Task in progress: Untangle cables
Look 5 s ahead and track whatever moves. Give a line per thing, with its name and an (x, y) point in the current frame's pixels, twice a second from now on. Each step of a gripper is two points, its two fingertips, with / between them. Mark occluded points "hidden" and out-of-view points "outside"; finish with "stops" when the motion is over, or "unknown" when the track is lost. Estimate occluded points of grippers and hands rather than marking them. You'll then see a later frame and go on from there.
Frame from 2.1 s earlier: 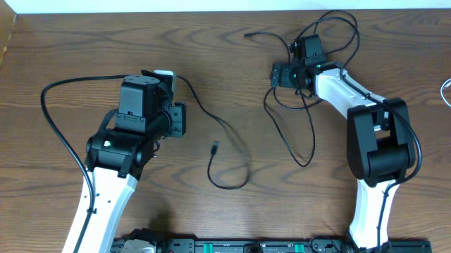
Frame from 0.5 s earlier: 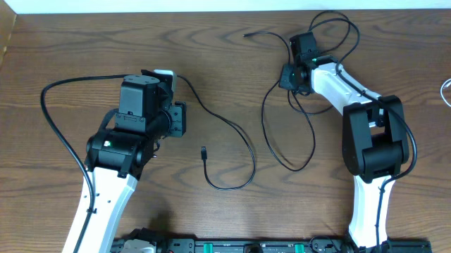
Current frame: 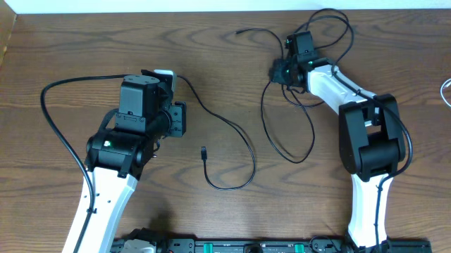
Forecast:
long black cable: (286, 101) (284, 100) (277, 100) (280, 113) (318, 107) (371, 114) (393, 125) (393, 127) (389, 129) (386, 132) (405, 125)
robot's right gripper: (271, 75)/(286, 78) (266, 74)/(282, 76) (259, 81)/(268, 81) (267, 89)/(267, 89) (306, 75)/(306, 75) outside outside (450, 75)/outside (371, 96)/(390, 121) (380, 97)/(387, 120) (407, 107)/(407, 107)

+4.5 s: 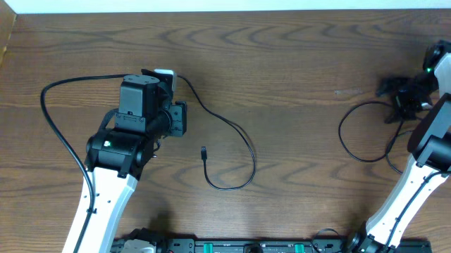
long black cable: (386, 132) (405, 125) (422, 124) (419, 128) (412, 129) (412, 129) (410, 128) (404, 126) (400, 121) (431, 126) (449, 129)
robot's right gripper: (380, 97)/(387, 120) (407, 107)/(407, 107) outside outside outside (435, 94)/outside (416, 115)/(442, 138) (412, 108)/(420, 120) (415, 120)/(415, 120) outside outside

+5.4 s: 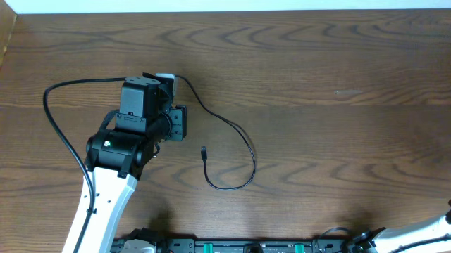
black USB cable: (210, 134) (210, 134) (210, 134) (210, 134) (210, 134) (210, 134) (210, 134) (225, 105) (241, 76) (331, 79) (420, 83)
robot's left gripper: (165, 110)/(185, 113) (166, 111)/(186, 113) (166, 108)/(186, 110) (165, 119)/(185, 121) (156, 110)/(177, 110) (141, 112)/(162, 110) (140, 110)/(163, 107) (140, 110)/(164, 107) (140, 113)/(164, 109) stops
robot's right gripper: outside outside outside (370, 64)/(396, 74) (273, 99)/(294, 85) (238, 126)/(252, 101) (228, 140)/(242, 117) (229, 135)/(229, 135) (310, 35)/(310, 35) outside outside

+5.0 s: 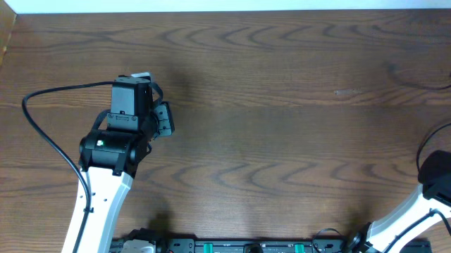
black USB cable: (420, 83) hidden (422, 131) stops
robot's left gripper: (143, 113)/(166, 110) (144, 114)/(166, 111) (144, 113)/(167, 110) (145, 112)/(168, 109) (145, 109)/(166, 107) (125, 119)/(147, 116) (106, 139)/(131, 134) (104, 141)/(129, 136) stops
robot's right gripper: outside outside outside outside (419, 1)/outside (447, 31)/outside outside (400, 217)/outside (363, 163)/(410, 161) (330, 131)/(366, 128) (331, 132)/(365, 131)

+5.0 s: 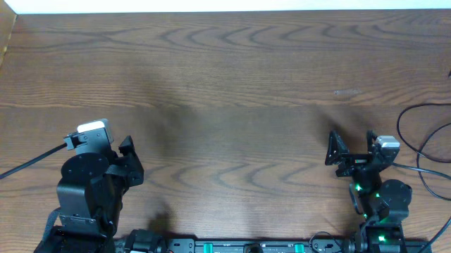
robot's left gripper: (104, 144)/(129, 139) (104, 144)/(129, 139) (104, 144)/(129, 139) (104, 144)/(129, 139) (104, 143)/(129, 138) (104, 142)/(129, 137) (101, 159)/(125, 154) (112, 164)/(137, 156) (132, 151)/(165, 143) (139, 146)/(172, 141) (129, 147)/(163, 141)
robot's right gripper: (331, 132)/(365, 131) (330, 145)/(362, 150) (329, 150)/(360, 156) (329, 150)/(360, 157) (335, 143)/(368, 147) (336, 142)/(369, 143) stops

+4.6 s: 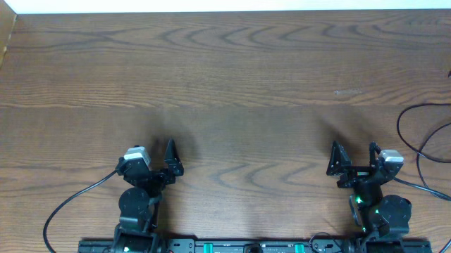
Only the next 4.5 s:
robot's left gripper: (138, 146)/(171, 141) (129, 147)/(163, 141) (131, 144)/(166, 141) stops
robot's right gripper: (335, 142)/(369, 143) (335, 142)/(369, 143) (335, 142)/(369, 143) (335, 142)/(369, 143) (337, 144)/(377, 141) stops

